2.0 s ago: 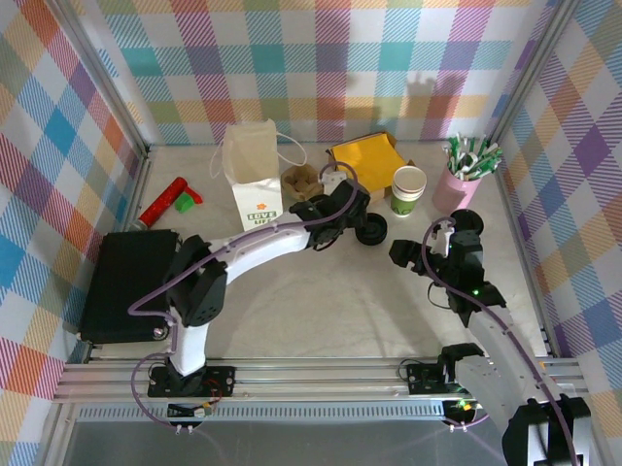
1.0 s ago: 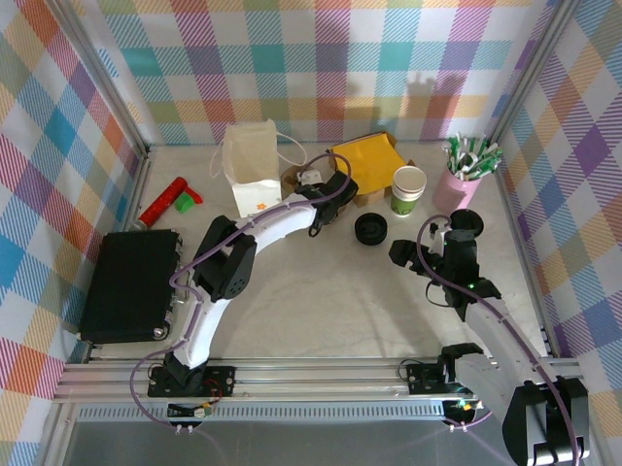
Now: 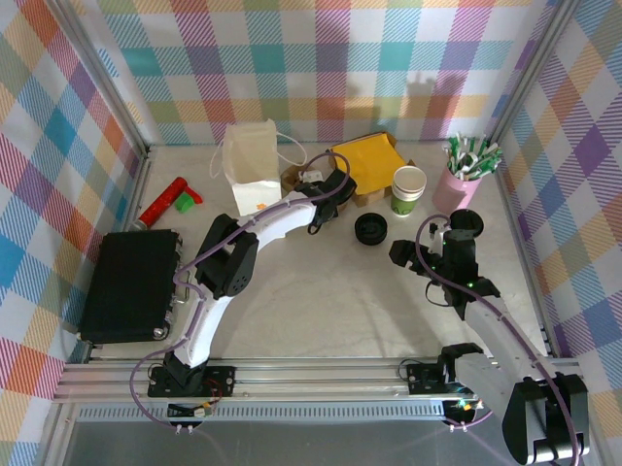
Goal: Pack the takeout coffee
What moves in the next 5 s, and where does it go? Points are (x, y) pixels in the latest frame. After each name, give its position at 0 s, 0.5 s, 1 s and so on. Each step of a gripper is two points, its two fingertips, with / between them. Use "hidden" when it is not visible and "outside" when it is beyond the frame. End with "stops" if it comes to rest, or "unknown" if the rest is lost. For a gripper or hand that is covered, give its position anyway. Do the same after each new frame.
brown pulp cup carrier: (311, 192) (311, 192) (314, 192) (318, 191) (317, 196) (312, 203) stops
stack of brown pulp cup carriers: (311, 194) (311, 194) (314, 194) (318, 193) (317, 198) (312, 205) (311, 206) (312, 206) (313, 206) (312, 207) (310, 211)
robot's left gripper: (305, 208)/(316, 206) (305, 207)/(318, 204) (308, 206)/(325, 202) (312, 207)/(321, 205) (300, 218)/(306, 217) (295, 224)/(304, 223) (293, 224)/(303, 223) (296, 222)/(302, 221) (299, 220)/(300, 220) (303, 214)/(303, 214) (305, 214)/(305, 214)

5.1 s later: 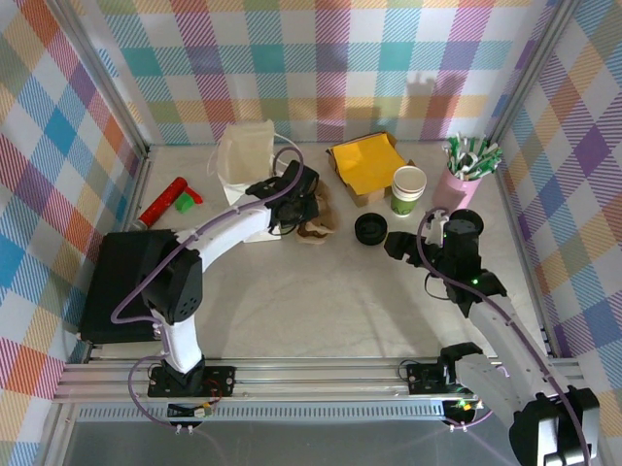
brown pulp cup carrier: (314, 204) (321, 200) (339, 226) (326, 249) (322, 255) (322, 254) (326, 254) (335, 261) (342, 269) (343, 272) (344, 274)
robot's left gripper: (305, 212)/(305, 212) (310, 209)/(310, 209) (314, 232)/(315, 232) (300, 253)/(300, 253) (299, 254)/(300, 255) (301, 252)/(301, 252) (301, 252)/(301, 252) (251, 194)/(274, 196) (202, 156)/(226, 150) (212, 163)/(232, 159) (216, 162)/(227, 160)
robot's right gripper: (387, 238)/(410, 242) (379, 230)/(401, 233) (366, 236)/(385, 226) (327, 261)/(347, 242) (323, 258)/(341, 240) (323, 257)/(339, 241) (326, 256)/(339, 244) (337, 263)/(347, 253) (342, 270)/(352, 261) (342, 275)/(352, 265) (343, 275)/(353, 266)

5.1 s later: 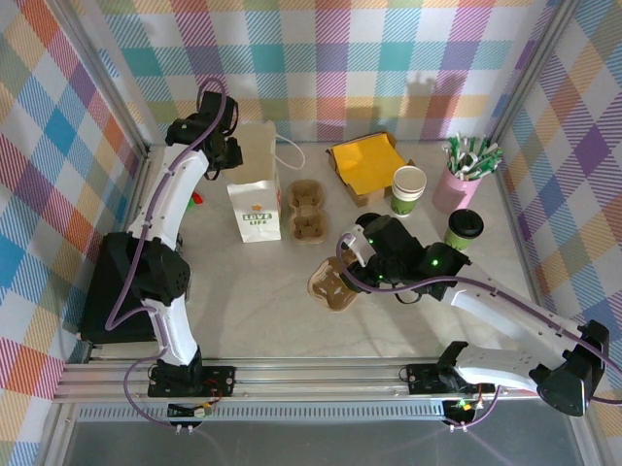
white paper bag with handles: (252, 182) (249, 188) (249, 211) (302, 247) (325, 255) (334, 259) (340, 262) (345, 271) stops
brown pulp cup carrier: (344, 275) (349, 277) (360, 270) (381, 249) (360, 243) (361, 244) (357, 240) (352, 242) (351, 245) (351, 249) (350, 254)
stack of brown pulp cup carriers: (307, 212) (307, 212) (307, 212) (290, 211) (287, 218) stops
robot's left gripper: (217, 161)/(225, 160) (218, 164)/(219, 164) (218, 187)/(218, 187) (276, 228)/(276, 228) (314, 231)/(314, 231) (323, 232)/(323, 232) (327, 236)/(327, 236) stops
robot's right gripper: (344, 275)/(353, 265) (348, 277)/(357, 267) (357, 271)/(368, 260) (380, 256)/(391, 244) (361, 249)/(370, 236) (361, 249)/(369, 235) (359, 245)/(367, 235) (348, 244)/(355, 235) (349, 248)/(355, 240) (351, 249)/(357, 242) (357, 254)/(364, 248)

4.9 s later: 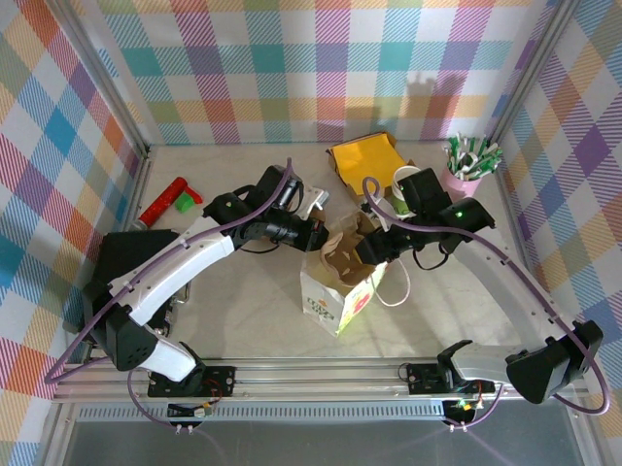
brown pulp cup carrier: (351, 252) (349, 258) (348, 262) (347, 266) (347, 271) stops
robot's left gripper: (326, 240)/(327, 240) (327, 240)/(327, 240) (327, 240)/(327, 240) (324, 239)/(324, 239) (322, 238)/(322, 238) (320, 238)/(321, 238) (319, 238)/(319, 238) (311, 235)/(317, 237) (307, 216)/(323, 223) (343, 243)/(354, 249) (346, 262)/(350, 265)
robot's right gripper: (356, 254)/(363, 248) (359, 258)/(367, 252) (357, 264)/(366, 256) (357, 272)/(366, 263) (357, 279)/(367, 269) (352, 284)/(368, 269) (345, 268)/(366, 249) (354, 233)/(385, 219) (381, 232)/(411, 237) (379, 246)/(403, 255) (381, 251)/(399, 258)

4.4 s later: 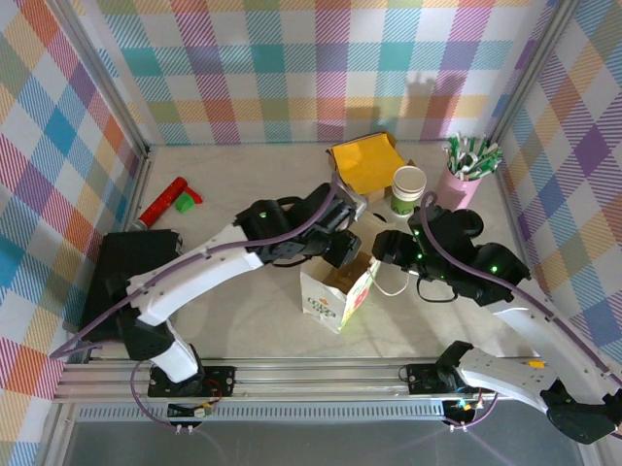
robot's left gripper: (341, 238)/(352, 245) (346, 259)/(352, 262) (344, 273)/(344, 273) (340, 284)/(340, 284) (337, 293)/(337, 294) (335, 302)/(335, 302) (336, 302)/(336, 302) (340, 295)/(340, 295) (350, 279)/(350, 280) (359, 261)/(359, 261) (359, 249)/(361, 250)
robot's right gripper: (379, 244)/(404, 253) (380, 250)/(398, 258) (382, 254)/(398, 260) stops

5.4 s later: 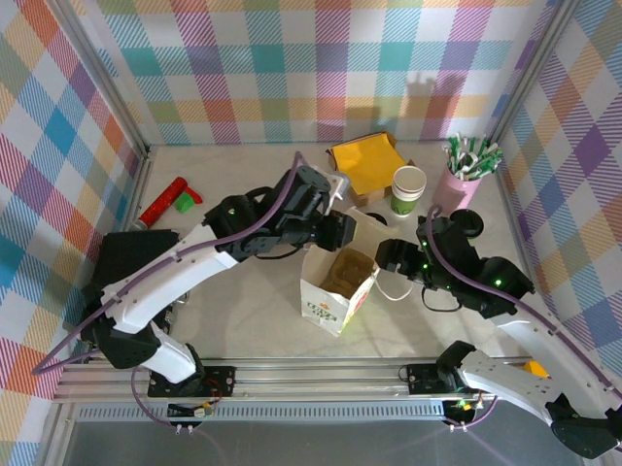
white paper bag with handles: (345, 271) (344, 270) (343, 268) (345, 277) (349, 287) (342, 283) (336, 278) stops
brown pulp cup carrier: (345, 278) (344, 277) (343, 277) (344, 279) (344, 283) (337, 283) (331, 283) stops
robot's left gripper: (338, 222)/(350, 226) (298, 229)/(311, 232) (286, 237)/(299, 240) (271, 231)/(286, 235) (264, 230)/(280, 233) (262, 229)/(279, 232) (262, 230)/(279, 233) (254, 232)/(272, 235) (249, 233)/(268, 236) (232, 231)/(259, 234) (234, 233)/(262, 236)
robot's right gripper: (381, 252)/(408, 260) (381, 231)/(410, 244) (383, 233)/(395, 239) (378, 228)/(379, 228) (370, 233)/(371, 232) (367, 232)/(367, 232) (360, 225)/(360, 226) (359, 223)/(365, 225) (374, 197)/(396, 204) (447, 194)/(480, 208) (454, 215)/(488, 230)

